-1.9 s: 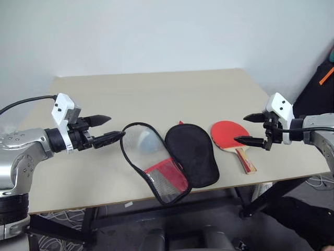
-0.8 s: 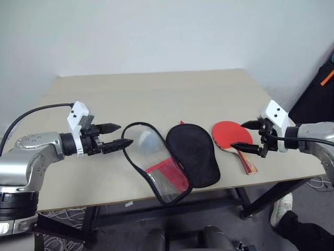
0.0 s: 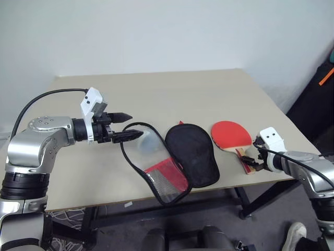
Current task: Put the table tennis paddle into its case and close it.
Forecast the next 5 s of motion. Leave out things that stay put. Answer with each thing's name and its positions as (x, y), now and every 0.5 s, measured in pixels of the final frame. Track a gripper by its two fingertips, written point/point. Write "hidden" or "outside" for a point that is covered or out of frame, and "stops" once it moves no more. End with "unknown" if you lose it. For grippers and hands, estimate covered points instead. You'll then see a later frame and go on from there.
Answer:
red table tennis paddle: (234, 143) (236, 143) (235, 135) (196, 123) (192, 142) (190, 146) (190, 147) (190, 148) stops
black and red paddle case: (171, 159) (171, 159) (171, 159) (171, 159) (171, 159) (171, 159) (171, 159) (176, 157) (184, 154) (191, 153) (195, 154)
left gripper: (144, 133)/(133, 117) (144, 132)/(133, 117) (145, 133)/(134, 118) (146, 134)/(135, 119) (146, 134)/(135, 119) (146, 134)/(135, 119) (139, 131)/(128, 118) (145, 133)/(137, 123) (153, 136)/(149, 131) (171, 148)/(166, 142) (186, 170)/(180, 163)
right gripper: (240, 158)/(253, 145) (239, 158)/(250, 151) (240, 150)/(247, 147) (202, 141)/(210, 138) (198, 158)/(206, 153) (196, 161)/(205, 155) (200, 143)/(216, 127) (212, 129)/(229, 115) (225, 116)/(242, 107) (230, 112)/(247, 104) (231, 111)/(250, 104)

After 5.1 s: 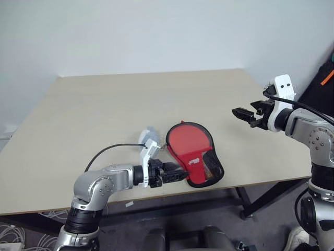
red table tennis paddle: (193, 148) (193, 148) (193, 148) (193, 147) (192, 147) (191, 147) (192, 147) (195, 147) (194, 148) (192, 149) (188, 163)
black and red paddle case: (195, 154) (195, 154) (195, 154) (196, 153) (195, 153) (194, 154) (195, 154) (197, 153) (196, 154) (194, 155) (188, 171)
left gripper: (189, 174)/(182, 167) (194, 180)/(187, 175) (199, 182)/(193, 179) (202, 179)/(196, 176) (198, 179)/(192, 176) (194, 179)/(189, 176) (196, 173)/(191, 170) (199, 166)/(194, 164) (198, 167)/(193, 165) (189, 173)/(186, 171) (178, 193)/(175, 190)
right gripper: (232, 110)/(250, 104) (230, 110)/(248, 104) (228, 111)/(246, 105) (226, 112)/(244, 106) (225, 112)/(243, 106) (224, 112)/(242, 107) (224, 113)/(242, 107) (223, 114)/(241, 108) (221, 115)/(238, 109) (219, 115)/(236, 109) (217, 117)/(234, 110)

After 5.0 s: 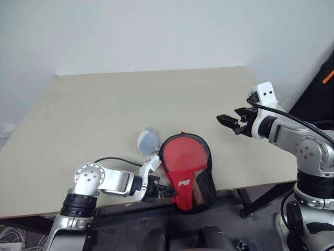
red table tennis paddle: (188, 163) (188, 168) (188, 169) (188, 170) (188, 170) (188, 169) (188, 169) (187, 169) stops
black and red paddle case: (188, 171) (189, 176) (189, 178) (189, 179) (188, 178) (188, 178) (188, 178) (188, 177) stops
blue and white plush zipper charm: (149, 141) (149, 141) (149, 141) (149, 141) (149, 141) (149, 141) (149, 141) (149, 142) (149, 144) (148, 148) (149, 147)
left gripper: (178, 193)/(175, 190) (175, 194)/(172, 191) (170, 190)/(167, 187) (165, 186)/(162, 183) (189, 172)/(185, 171) (195, 173)/(192, 172) stops
right gripper: (217, 117)/(234, 110) (213, 117)/(231, 110) (211, 116)/(228, 109) (208, 116)/(224, 109) (202, 111)/(219, 103) (178, 113)/(192, 102) (161, 120)/(174, 109) (154, 128)/(167, 119) (147, 137)/(160, 128) (146, 148)/(156, 137) (147, 149)/(155, 140)

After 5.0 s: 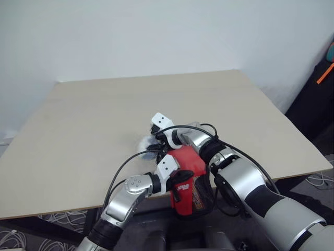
red table tennis paddle: (185, 167) (186, 165) (186, 165) (187, 166) (187, 166) (188, 166) (193, 167) (196, 168) (197, 168) stops
black and red paddle case: (186, 176) (187, 173) (187, 173) (187, 174) (188, 175) (189, 175) (192, 175) (195, 176) (196, 176) stops
blue and white plush zipper charm: (149, 147) (147, 149) (151, 146) (159, 137) (171, 127) (192, 119) (211, 122) (225, 131) (230, 147) (229, 166) (222, 192)
left gripper: (194, 173)/(191, 172) (195, 171)/(192, 170) (192, 163)/(188, 163) (190, 163)/(187, 163) (190, 164)/(187, 164) (190, 164)/(187, 164) (193, 166)/(190, 165) (196, 167)/(192, 166) (196, 166)/(193, 165) stops
right gripper: (147, 149)/(155, 140) (148, 148)/(152, 144) (151, 145)/(155, 141) (159, 137)/(162, 134) (166, 129)/(170, 126) (186, 122)/(190, 119) (207, 124)/(211, 120) (225, 132)/(228, 128) (232, 147)/(235, 144) (234, 167)/(237, 162) (228, 193)/(232, 186)

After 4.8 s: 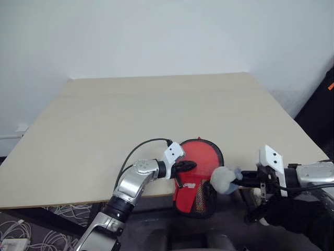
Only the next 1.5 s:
blue and white plush zipper charm: (225, 180) (216, 210) (212, 232) (207, 219)
right gripper: (231, 181)/(235, 175) (224, 212)/(227, 204) (222, 237)/(224, 227) (217, 224)/(219, 213)

